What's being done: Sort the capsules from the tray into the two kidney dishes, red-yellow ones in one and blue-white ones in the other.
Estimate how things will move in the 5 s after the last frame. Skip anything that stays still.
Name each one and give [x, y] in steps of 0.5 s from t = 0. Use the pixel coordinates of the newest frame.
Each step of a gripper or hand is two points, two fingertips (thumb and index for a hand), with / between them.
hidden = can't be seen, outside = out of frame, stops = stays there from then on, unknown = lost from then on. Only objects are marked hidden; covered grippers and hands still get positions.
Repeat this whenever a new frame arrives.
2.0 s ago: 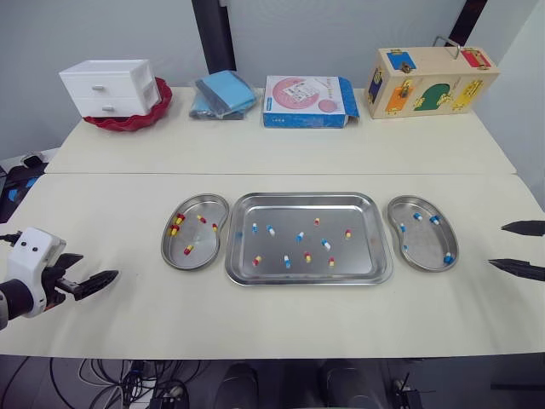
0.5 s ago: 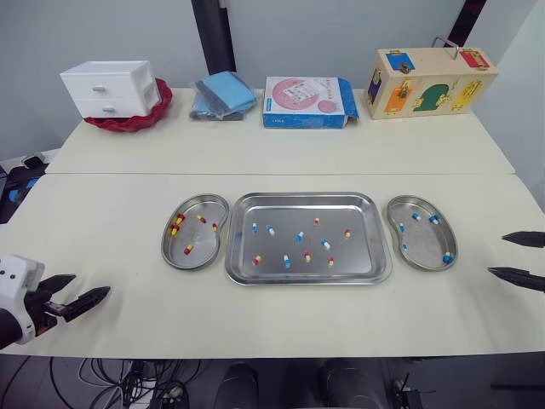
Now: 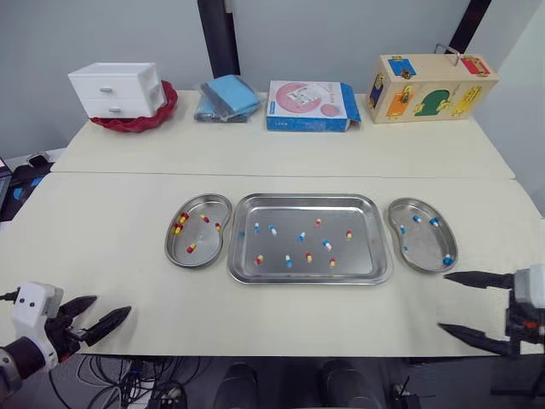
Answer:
left gripper: [97, 297]/[132, 307] [95, 293]/[134, 307] [201, 236]/[232, 262] [223, 237]/[248, 259] [246, 238]/[264, 255] [257, 242]/[273, 257] [261, 248]/[276, 262] [263, 241]/[277, 256] [262, 235]/[274, 251] [262, 252]/[271, 264] [264, 256]/[269, 261]
right gripper: [444, 276]/[437, 324] [388, 272]/[380, 319] [376, 270]/[368, 318] [374, 272]/[364, 319] [371, 273]/[360, 320] [370, 275]/[358, 321] [372, 278]/[358, 323] [372, 279]/[357, 324] [370, 281]/[355, 325] [367, 281]/[352, 327] [366, 279]/[351, 323]

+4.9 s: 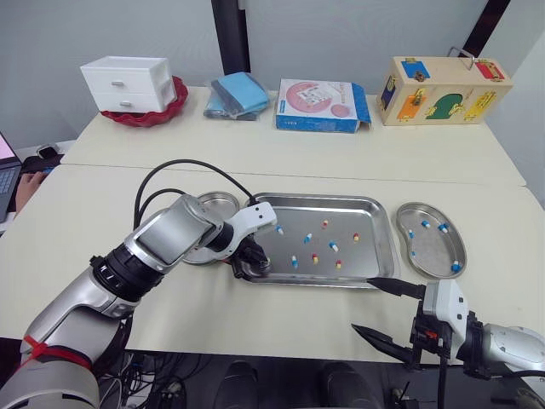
red-yellow capsule: hidden [267, 256] [229, 237] [203, 235] [197, 232] [196, 226] stops
red-yellow capsule: hidden [198, 245] [196, 246] [197, 245] [193, 249] [188, 255] stops
left gripper: [264, 256]/[269, 262] [265, 253]/[268, 257] [225, 233]/[228, 237] [200, 233]/[202, 237] [189, 227]/[200, 237] [178, 217]/[202, 236] [154, 224]/[182, 238] [125, 234]/[156, 241] [138, 224]/[165, 232] [124, 225]/[154, 234] [77, 247]/[118, 255]
right gripper: [366, 280]/[351, 324] [365, 275]/[350, 319] [361, 273]/[351, 323] [349, 265]/[342, 316] [345, 262]/[338, 312] [344, 261]/[335, 310] [369, 255]/[358, 301] [402, 247]/[387, 289] [405, 257]/[389, 300] [429, 262]/[412, 303] [490, 269]/[471, 305]

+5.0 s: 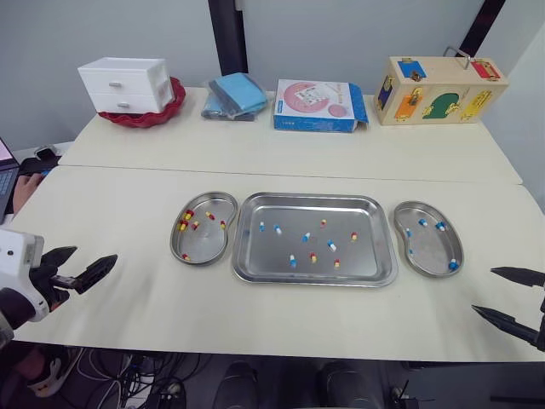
blue-white capsule: [261, 227] [264, 227] [262, 228] [263, 228] [263, 228] [260, 228] [258, 229] [255, 228] [250, 224] [262, 221] [344, 228]
left gripper: [77, 247]/[118, 255] [123, 263]/[157, 282] [200, 265]/[227, 294] [206, 263]/[234, 292] [211, 262]/[240, 291] [213, 259]/[243, 288] [215, 256]/[245, 286] [217, 254]/[247, 284] [218, 253]/[247, 283] [220, 252]/[248, 284] [230, 251]/[253, 289]
right gripper: [490, 269]/[471, 305] [499, 277]/[479, 312] [503, 292]/[484, 328] [423, 269]/[408, 311] [342, 246]/[332, 294] [312, 239]/[302, 276] [282, 232]/[272, 257] [257, 226]/[248, 241] [252, 221]/[248, 230] [265, 219]/[263, 223] [346, 226]/[344, 229]
human hand: [20, 179]/[37, 174] [26, 178]/[42, 174] [23, 181]/[39, 176] [23, 180]/[39, 175] [22, 179]/[38, 174] [17, 180]/[33, 175] [12, 180]/[29, 176] [9, 181]/[25, 177] outside outside outside

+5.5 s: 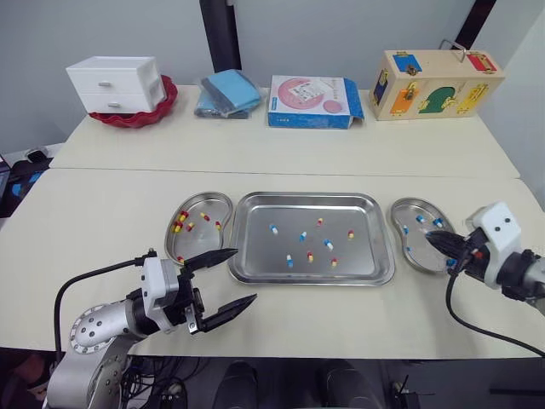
blue-white capsule: [426, 235] [439, 251] [441, 252] [443, 253] [444, 253] [445, 254] [443, 253] [444, 253] [444, 254] [442, 252] [439, 250]
left gripper: [239, 250]/[257, 294] [246, 244]/[266, 288] [227, 239]/[252, 276] [212, 250]/[239, 285] [198, 262]/[225, 294] [198, 269]/[225, 300] [221, 265]/[246, 299] [220, 264]/[245, 297] stops
right gripper: [427, 233]/[425, 236] [450, 238]/[439, 244] [453, 233]/[423, 251] [466, 255]/[438, 278] [478, 278]/[454, 305] [484, 301]/[464, 334] [424, 290]/[411, 334] [355, 258]/[341, 301] [310, 239]/[297, 264] [280, 225]/[270, 232] [275, 226]/[269, 232]
human hand: outside outside [3, 176]/[19, 172] [11, 177]/[27, 173] [19, 179]/[35, 174] [25, 181]/[40, 176] outside outside outside outside [9, 176]/[23, 171]

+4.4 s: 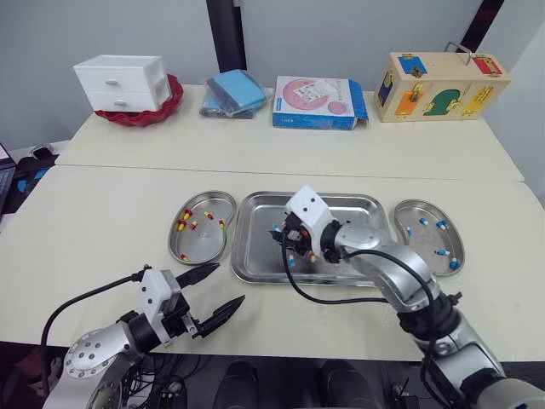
blue-white capsule: [276, 228] hidden hidden hidden [421, 244] [419, 244] [417, 244] [415, 245] [416, 245] stops
left gripper: [220, 264]/[245, 295] [220, 264]/[246, 294] [225, 264]/[249, 298] [235, 267]/[254, 307] [246, 269]/[259, 316] [251, 267]/[263, 316] [253, 262]/[266, 310] [245, 259]/[261, 305] [203, 270]/[227, 304] [160, 280]/[192, 303] [152, 293]/[184, 316]
right gripper: [281, 225]/[270, 232] [276, 225]/[269, 232] [294, 228]/[290, 234] [347, 234]/[344, 239] [401, 240]/[398, 244] [429, 240]/[422, 244] [441, 234]/[426, 239] [451, 233]/[430, 242] [453, 250]/[432, 270] [455, 267]/[433, 298] [460, 291]/[443, 328]
human hand: outside outside [8, 178]/[23, 173] [8, 181]/[23, 176] [8, 184]/[22, 179] [8, 185]/[23, 180] [9, 184]/[24, 179] [11, 184]/[26, 179] [13, 183]/[28, 178] [15, 181]/[31, 176] [19, 180]/[35, 175]

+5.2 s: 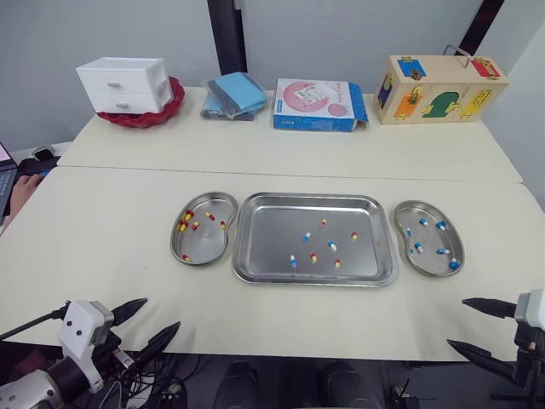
blue-white capsule: [293, 261] [293, 261] [294, 261] [294, 261] [293, 261] [291, 260] [290, 260] [285, 258] [336, 240] [375, 240] [408, 246]
left gripper: [148, 298]/[181, 321] [178, 286]/[205, 315] [208, 273]/[230, 309] [226, 265]/[245, 304] [226, 265]/[245, 303] [227, 264]/[246, 303] [228, 265]/[247, 303] [229, 263]/[248, 301] [241, 260]/[256, 303] [238, 255]/[254, 297] [230, 250]/[249, 288]
right gripper: [462, 301]/[446, 340] [435, 291]/[421, 332] [408, 280]/[395, 324] [371, 270]/[359, 309] [318, 259]/[307, 281] [295, 255]/[285, 269] [292, 257]/[287, 265] [288, 255]/[285, 261] [339, 238]/[336, 244] [379, 233]/[369, 241] [413, 233]/[394, 242]

